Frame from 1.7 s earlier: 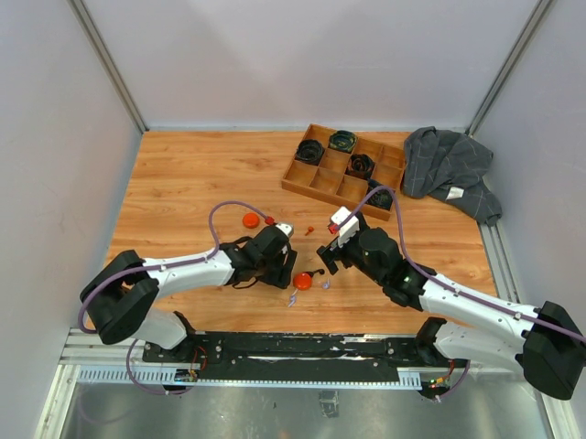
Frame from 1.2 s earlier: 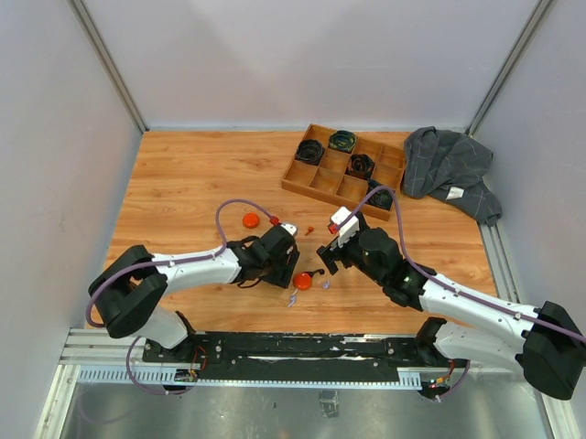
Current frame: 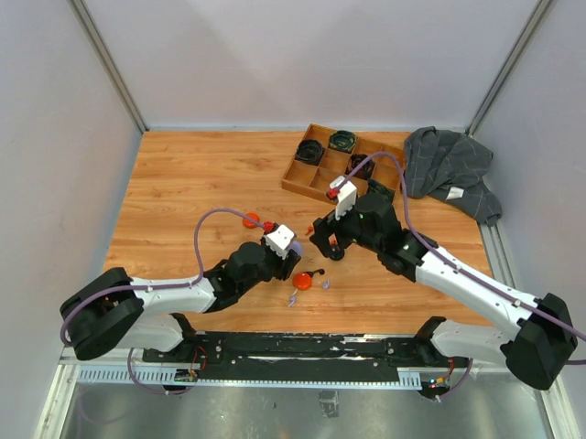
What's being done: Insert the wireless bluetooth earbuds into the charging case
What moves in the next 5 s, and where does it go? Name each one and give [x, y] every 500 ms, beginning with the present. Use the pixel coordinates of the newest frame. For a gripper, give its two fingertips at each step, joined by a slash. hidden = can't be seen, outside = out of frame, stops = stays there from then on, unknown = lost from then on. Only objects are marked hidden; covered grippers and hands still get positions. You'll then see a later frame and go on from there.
purple charging case: [295, 249] [299, 242] [302, 240] [304, 239] [304, 235] [301, 240] [301, 246] [294, 248] [294, 248] [289, 251] [289, 250]
robot's left gripper: [288, 245]/[300, 256] [296, 236]/[308, 249] [298, 234]/[310, 249] [297, 237]/[310, 257] [291, 238]/[299, 260] [294, 243]/[296, 260] [296, 249]/[296, 263] [297, 248]/[297, 259] [297, 250]/[297, 257] [293, 253]/[294, 261] [290, 253]/[291, 261]
robot's right gripper: [311, 236]/[334, 218] [303, 238]/[318, 224] [300, 241]/[304, 236] [304, 243]/[307, 239] [304, 236]/[306, 231] [301, 242]/[302, 236] [302, 249]/[302, 242] [295, 250]/[295, 244] [295, 251]/[294, 244] [293, 253]/[293, 239] [294, 241]/[296, 223]

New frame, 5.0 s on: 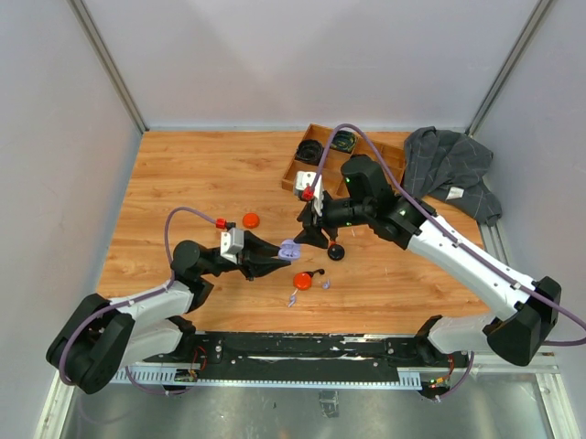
purple charging case: [289, 250] [283, 239] [269, 237] [266, 235] stops
robot's left gripper: [290, 254]/[290, 262] [284, 243]/[286, 250] [270, 242]/[274, 247] [267, 239]/[271, 244] stops
robot's right gripper: [294, 241]/[296, 222] [304, 239]/[313, 219] [318, 274]/[330, 259] [319, 291]/[328, 277] [316, 294]/[324, 280] [318, 295]/[326, 282] [316, 297]/[324, 284] [311, 307]/[318, 294] [321, 307]/[330, 293] [326, 297]/[335, 285] [328, 296]/[334, 287]

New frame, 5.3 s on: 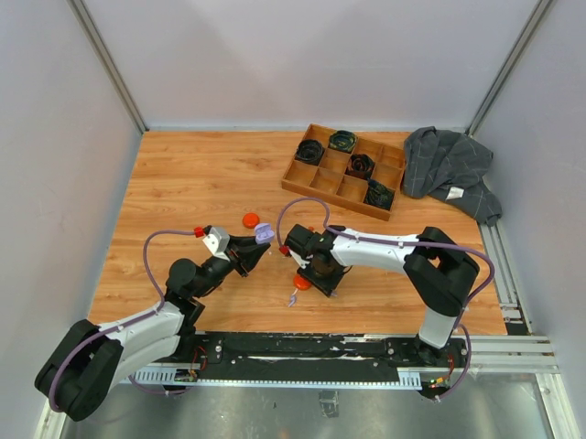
purple charging case: [264, 233] [265, 234] [266, 235] [270, 240] stops
purple earbud: [333, 294] [332, 293] hidden [287, 239] [276, 239] [267, 241] [266, 241] [268, 240] [269, 240] [268, 241] hidden
robot's left gripper: [265, 238]/[269, 243] [266, 239]/[270, 244] [267, 237]/[271, 243] [273, 243]/[276, 251] [274, 246]/[277, 253] [274, 246]/[276, 254] [272, 245]/[275, 253] [272, 244]/[275, 251] [270, 241]/[273, 248] [271, 242]/[274, 249] [273, 246]/[276, 254]
robot's right gripper: [328, 294]/[333, 288] [328, 291]/[331, 287] [315, 266]/[318, 262] [294, 245]/[297, 240] [272, 241]/[273, 236] [266, 245]/[268, 241] [265, 246]/[268, 239] [267, 251]/[272, 237] [273, 251]/[279, 237] [267, 250]/[272, 239] [263, 252]/[266, 242]

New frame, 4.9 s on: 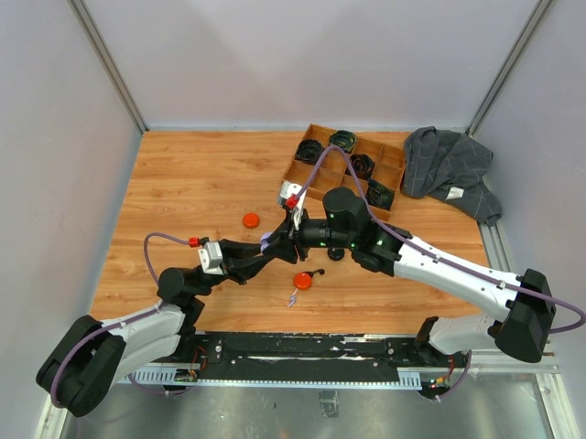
purple charging case: [269, 242] [264, 232] [250, 227] [240, 224] [240, 224] [240, 224] [241, 225] [241, 225] [243, 225] [246, 226] [256, 226]
purple earbud: hidden [266, 234] [251, 229] [242, 225] [242, 225] [242, 225] [243, 225] [243, 226] [245, 226] [247, 227] [257, 228]
purple earbud: [292, 300] [292, 300] [292, 300] [292, 300] [292, 300] [295, 299] [306, 295] [317, 291] [322, 289] [322, 287] hidden
robot's left gripper: [273, 246]/[276, 254] [266, 236]/[270, 242] [247, 229]/[253, 231] [241, 229]/[247, 231] [240, 229]/[246, 231] [240, 229]/[246, 230] [241, 229]/[247, 231] [241, 229]/[248, 231] [243, 230]/[249, 232] [246, 231]/[252, 233] [257, 229]/[262, 233]
robot's right gripper: [263, 252]/[266, 242] [272, 251]/[277, 238] [288, 281]/[294, 270] [291, 302]/[298, 295] [290, 302]/[297, 296] [300, 299]/[304, 295] [326, 285]/[332, 280] [320, 282]/[330, 275] [320, 284]/[328, 280] [320, 283]/[323, 281] [313, 258]/[317, 256]

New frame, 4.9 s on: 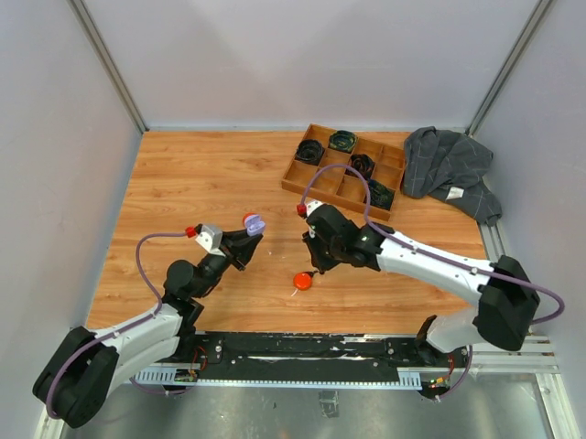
purple charging case: [255, 225] [264, 231] [267, 239] [266, 241] [264, 241] [265, 240] [270, 240] [276, 239] [282, 233] [282, 235] [265, 232]
purple earbud: [256, 227] [265, 233] [269, 240] hidden hidden hidden [273, 241] [280, 240] [285, 234] hidden hidden
purple earbud: hidden hidden [280, 229] [270, 235] [265, 238] [263, 241] [266, 243] [272, 242] [278, 235] hidden hidden
robot's left gripper: [256, 229]/[261, 233] [266, 234]/[270, 241] [270, 242]/[273, 249] [271, 244]/[273, 251] [269, 243]/[271, 250] [269, 242]/[271, 250] [273, 245]/[275, 252] [279, 244]/[280, 251] [284, 237]/[286, 243] [285, 237]/[287, 241] [263, 238]/[267, 238]
robot's right gripper: [315, 262]/[318, 260] [297, 232]/[300, 229] [279, 231]/[281, 227] [267, 236]/[269, 232] [264, 240]/[266, 235] [264, 243]/[268, 234] [272, 249]/[284, 224] [272, 253]/[286, 226] [271, 254]/[283, 227] [283, 241]/[299, 216] [308, 247]/[331, 228]

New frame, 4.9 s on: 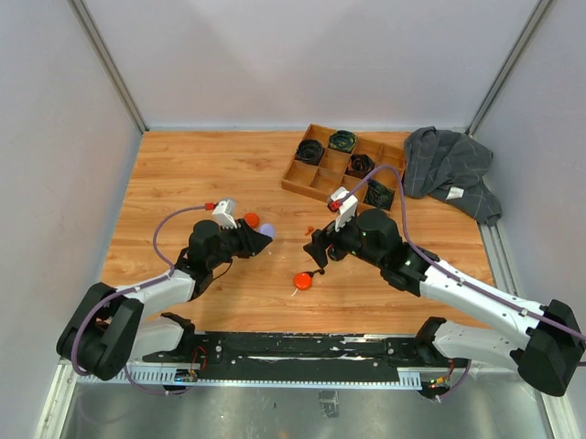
purple charging case: [266, 231] [257, 234] [249, 238] stops
orange charging case: [302, 281] [302, 281] [302, 281] [302, 281] [302, 281] [302, 281] hidden hidden hidden [287, 251] [290, 248]
robot's left gripper: [266, 238]/[270, 238] [252, 244]/[257, 242] [239, 246]/[250, 240] [236, 253]/[250, 248] [251, 265]/[272, 260] [267, 270]/[294, 269] [285, 274]/[314, 279] [286, 275]/[310, 280] [279, 272]/[295, 278] [280, 250]/[296, 259] [285, 239]/[298, 254]
robot's right gripper: [305, 245]/[328, 225] [322, 257]/[347, 238] [325, 253]/[350, 235] [324, 254]/[349, 236] [325, 256]/[349, 238] [327, 256]/[352, 238] [341, 247]/[371, 236] [346, 247]/[376, 238] [337, 251]/[365, 240] [319, 243]/[343, 231] [306, 239]/[324, 229]

